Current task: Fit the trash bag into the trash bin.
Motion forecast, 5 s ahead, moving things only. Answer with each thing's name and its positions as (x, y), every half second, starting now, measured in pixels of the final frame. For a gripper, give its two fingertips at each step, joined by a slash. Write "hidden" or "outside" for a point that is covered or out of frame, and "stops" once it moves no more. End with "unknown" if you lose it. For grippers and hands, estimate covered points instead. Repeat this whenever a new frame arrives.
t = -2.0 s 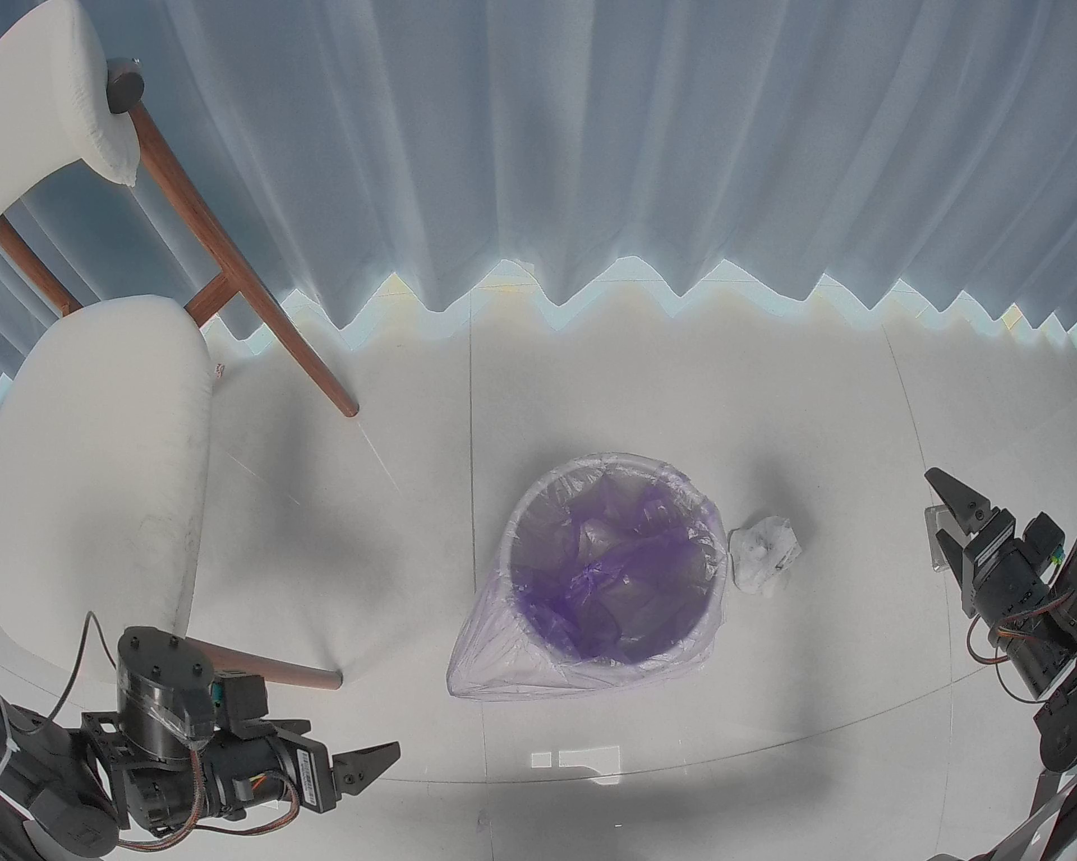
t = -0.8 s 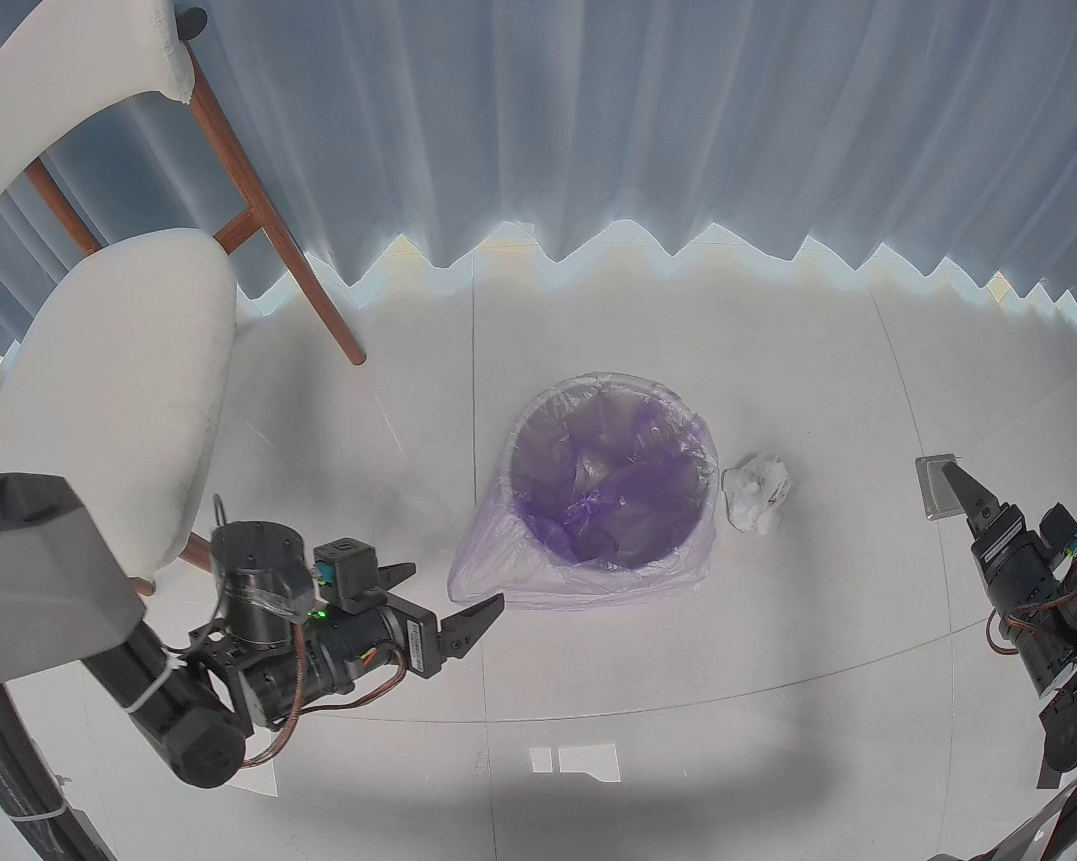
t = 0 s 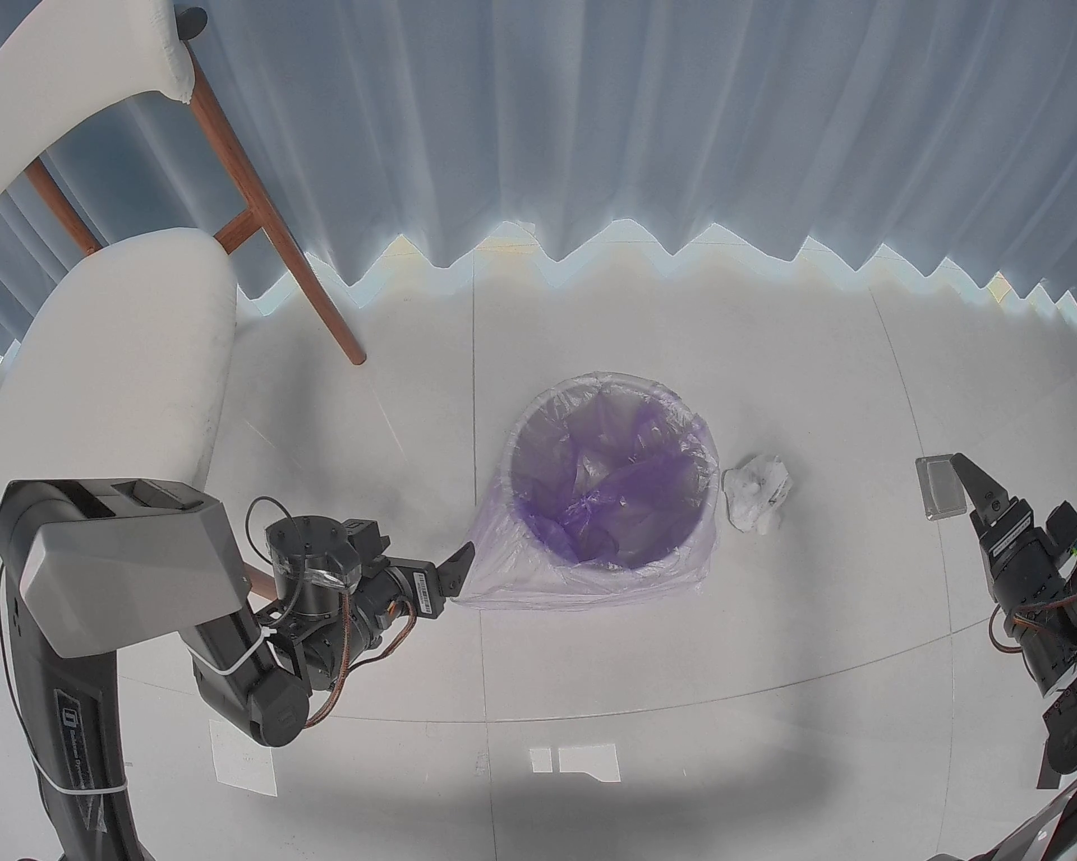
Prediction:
robot's left gripper: (390, 540)/(469, 547) (411, 527)/(487, 531) (404, 520)/(475, 520) (404, 525)/(472, 524) (399, 541)/(465, 541) (401, 552)/(470, 554) (350, 555)/(430, 558) (258, 504)/(341, 500) (174, 499)/(248, 487) (145, 494)/(215, 478) (131, 495)/(198, 478)
robot's right gripper: (957, 464)/(974, 520) (954, 468)/(972, 524) (953, 470)/(970, 527) (948, 478)/(967, 534) (943, 484)/(963, 540) (939, 491)/(959, 548) (890, 527)/(918, 576) (779, 559)/(823, 583) (711, 589)/(759, 597) (676, 586)/(727, 593) (669, 602)/(723, 607)

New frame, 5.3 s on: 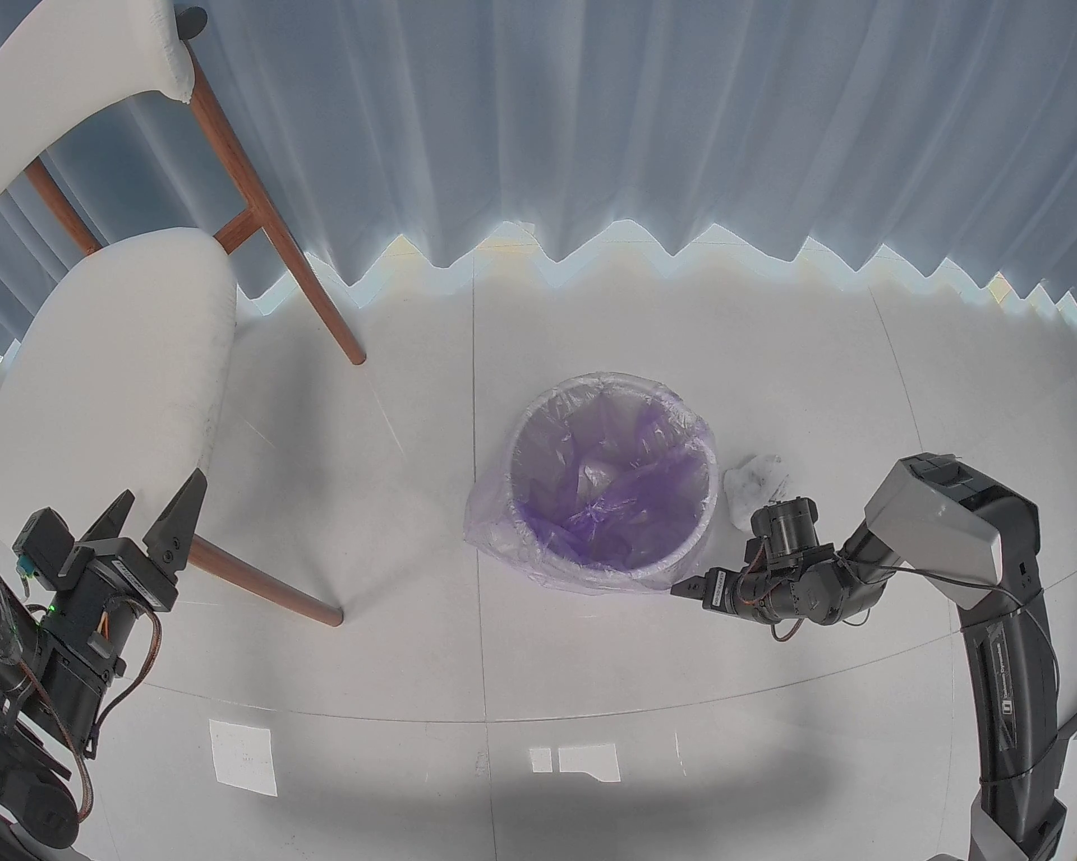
robot's left gripper: (130, 495)/(198, 478) (180, 512)/(251, 504) (368, 581)/(450, 582) (517, 615)/(544, 625) (553, 599)/(557, 601) (546, 573)/(549, 574) (541, 554)/(544, 555) (541, 563)/(544, 564) (502, 600)/(505, 601) (396, 545)/(400, 546) (235, 520)/(239, 520)
robot's right gripper: (676, 593)/(731, 607) (705, 598)/(758, 623) (769, 570)/(810, 598) (803, 567)/(835, 603) (801, 568)/(833, 605) (799, 571)/(831, 608) (797, 572)/(829, 608) (795, 578)/(827, 615) (792, 587)/(826, 624) (762, 580)/(794, 627) (709, 534)/(756, 593)

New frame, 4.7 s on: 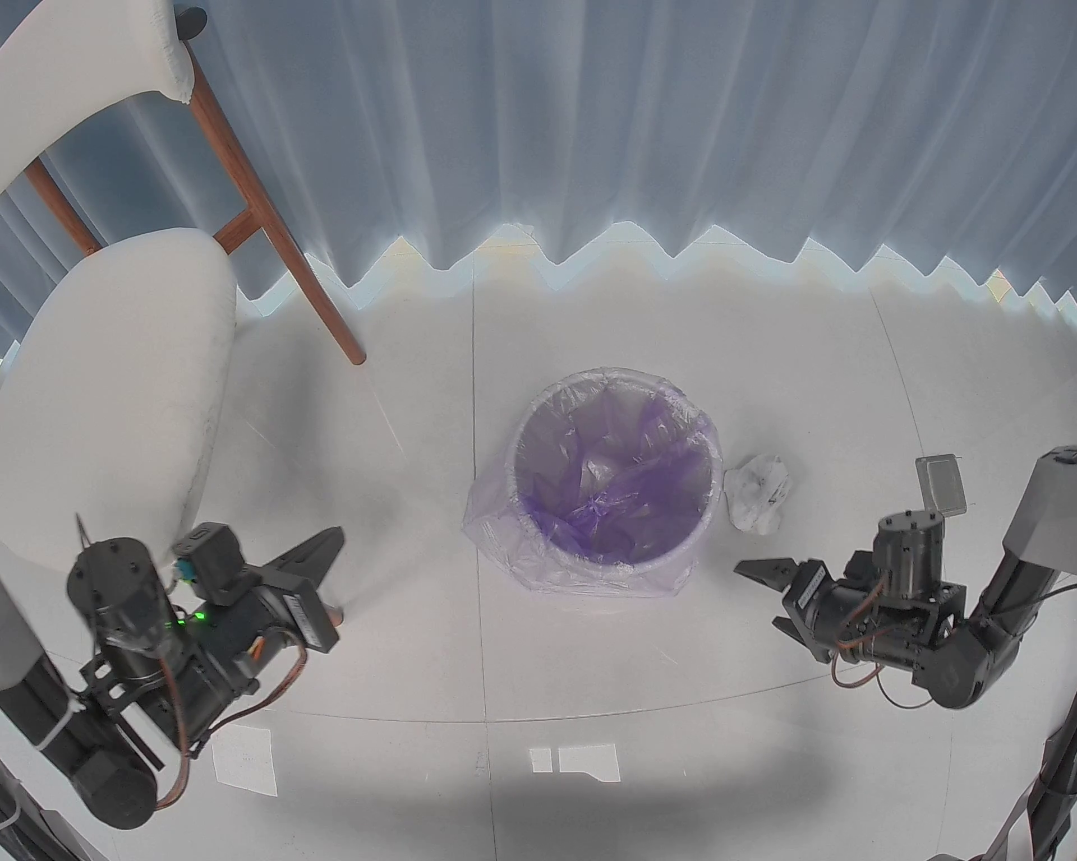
white round trash bin: (614, 473) (614, 473) (614, 473) (612, 482) (603, 530) (604, 581) (639, 631) stops
purple translucent trash bag: (604, 484) (604, 484) (604, 484) (602, 493) (594, 537) (596, 585) (631, 637) stops
robot's left gripper: (335, 535)/(339, 535) (207, 508)/(211, 507) (183, 492)/(186, 491) (189, 491)/(192, 491) (188, 496)/(192, 495) (180, 496)/(184, 495) (178, 495)/(181, 495) (189, 499)/(192, 499) (235, 524)/(239, 524) (296, 577)/(340, 589) (392, 670)/(471, 687)
robot's right gripper: (740, 573)/(777, 625) (700, 513)/(750, 574) (660, 507)/(718, 564) (647, 531)/(677, 558) (670, 551)/(679, 554) (673, 553)/(681, 548) (670, 570)/(679, 553) (638, 559)/(692, 512) (702, 514)/(769, 498) (795, 584)/(857, 589) (840, 626)/(893, 636)

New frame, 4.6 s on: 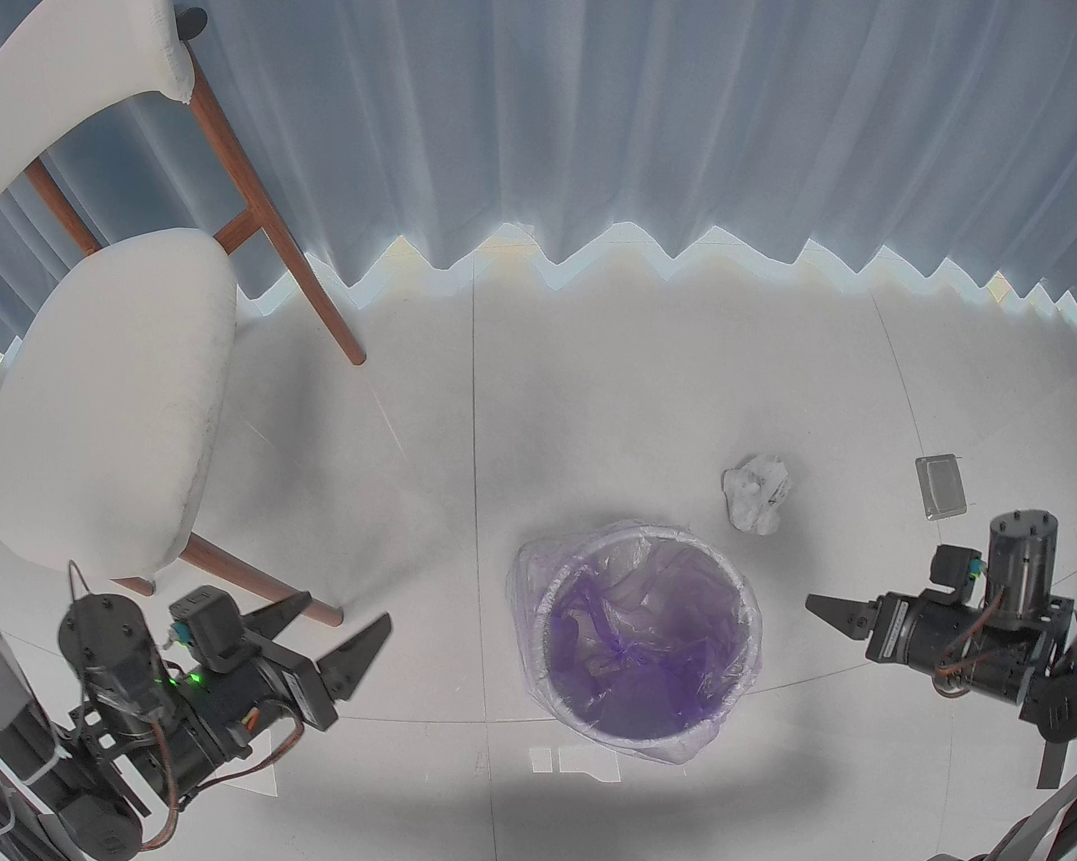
robot's left gripper: (310, 597)/(385, 620) (406, 677)/(483, 691) (448, 682)/(519, 691) (455, 669)/(526, 681) (461, 619)/(525, 655) (474, 608)/(529, 660) (491, 595)/(541, 652) (501, 594)/(547, 649) (481, 613)/(526, 665) (457, 602)/(506, 653) (404, 540)/(473, 594)
robot's right gripper: (812, 603)/(870, 611) (842, 626)/(894, 636) (841, 624)/(891, 637) (831, 632)/(884, 645) (825, 638)/(878, 651) (823, 640)/(876, 654) (821, 643)/(874, 657) (813, 652)/(867, 664) (812, 655)/(866, 667) (811, 663)/(866, 677) (790, 665)/(848, 675)

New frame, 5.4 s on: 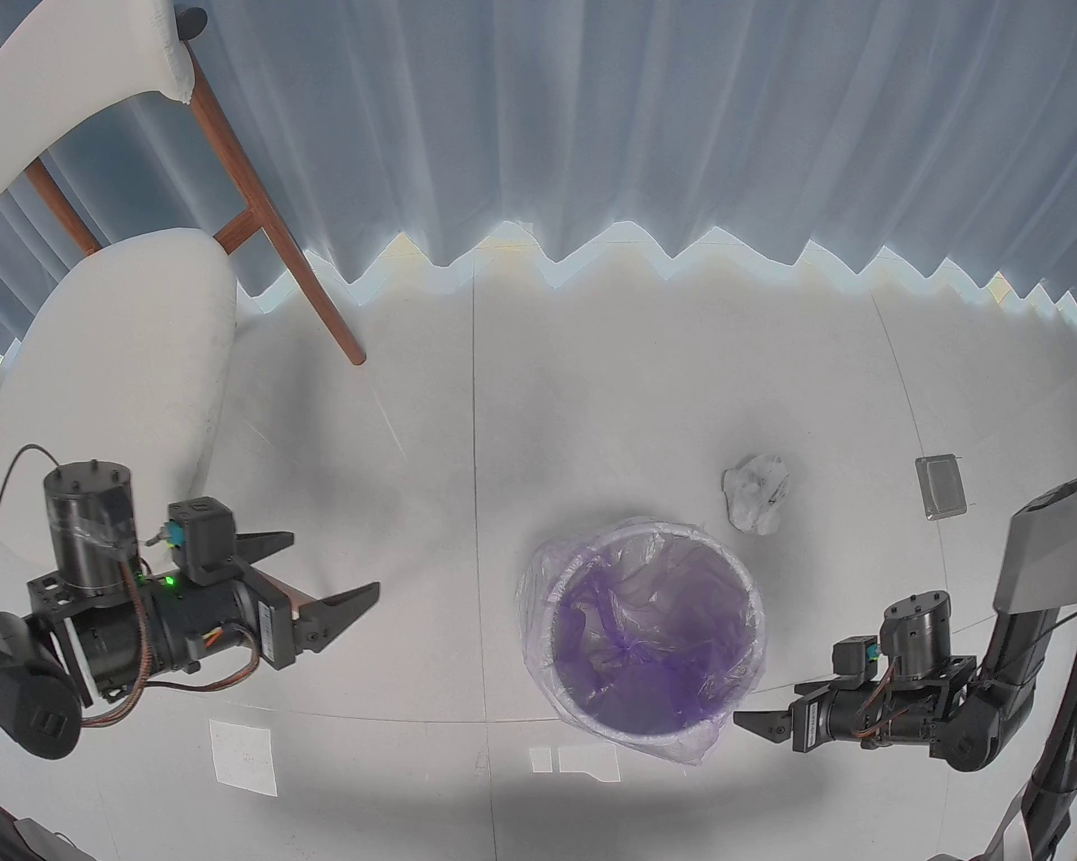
white round trash bin: (651, 629) (651, 629) (637, 599) (623, 569) (613, 544) (605, 523) (597, 501) (594, 493) (594, 493) (595, 502) (596, 518)
purple translucent trash bag: (646, 636) (646, 636) (631, 605) (617, 574) (607, 551) (601, 533) (595, 515) (592, 508) (592, 508) (593, 517) (594, 532)
crumpled white paper: (756, 493) (756, 493) (756, 493) (756, 493) (756, 493) (756, 493) (756, 493) (756, 493) (756, 493) (758, 501) (761, 515)
robot's left gripper: (294, 539)/(375, 589) (208, 523)/(287, 563) (191, 519)/(270, 560) (188, 523)/(266, 566) (186, 519)/(265, 564) (172, 513)/(250, 555) (141, 497)/(217, 530) (125, 495)/(197, 514) (129, 487)/(201, 506) (139, 464)/(211, 480) (156, 442)/(229, 457)
robot's right gripper: (741, 720)/(800, 695) (690, 771)/(748, 735) (662, 701)/(724, 680) (646, 674)/(708, 656) (633, 632)/(695, 616) (630, 606)/(692, 594) (702, 672)/(769, 655) (816, 569)/(874, 580) (823, 459)/(878, 483) (784, 477)/(838, 490) (767, 510)/(819, 521)

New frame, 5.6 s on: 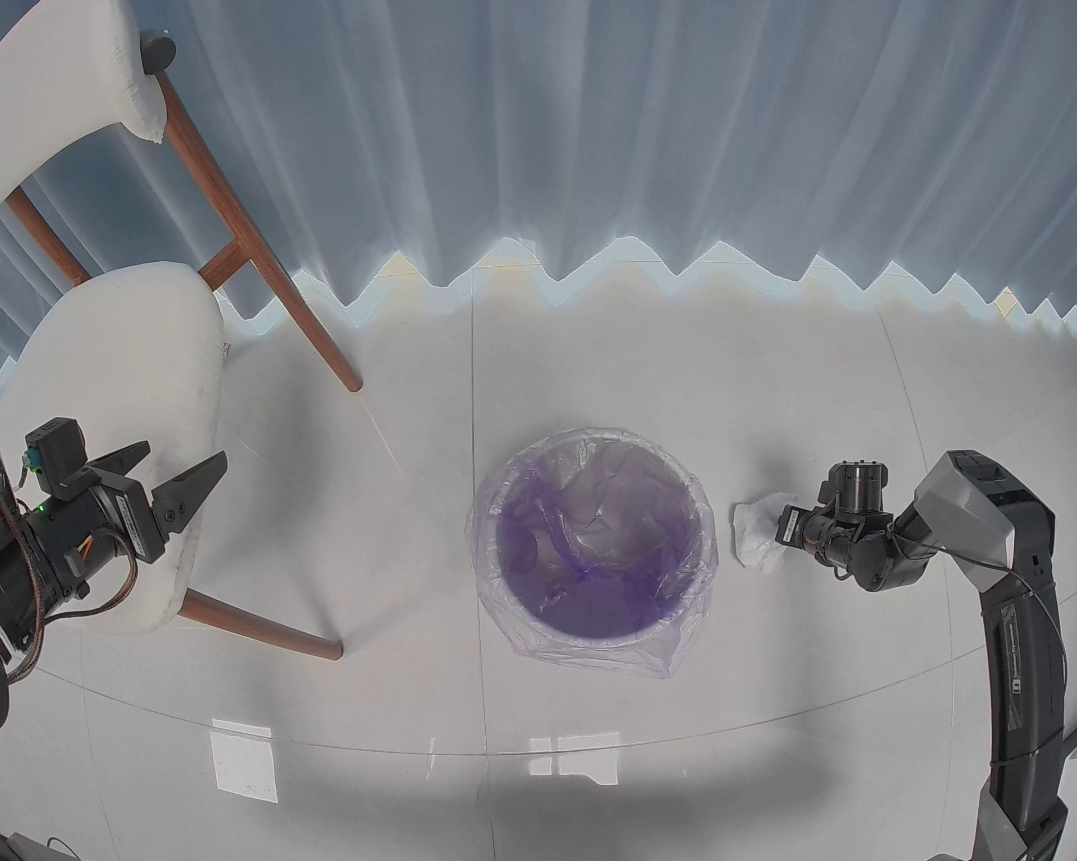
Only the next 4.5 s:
crumpled white paper: (766, 531) (810, 534) (853, 506) (821, 462) (739, 421) (671, 432) (644, 494) (611, 528) (603, 532) (595, 536)
robot's left gripper: (147, 445)/(220, 459) (121, 434)/(192, 445) (83, 483)/(154, 505) (75, 602)/(148, 656) (75, 707)/(160, 783) (25, 716)/(92, 736) (50, 723)/(128, 765) stops
robot's right gripper: (783, 522)/(787, 523) (819, 535)/(823, 536) (895, 501)/(900, 503) (866, 445)/(871, 444) (789, 372)/(795, 371) (699, 420)/(706, 419) (667, 485)/(673, 483) (633, 517)/(639, 515) (616, 529)/(622, 527) (614, 529)/(620, 528)

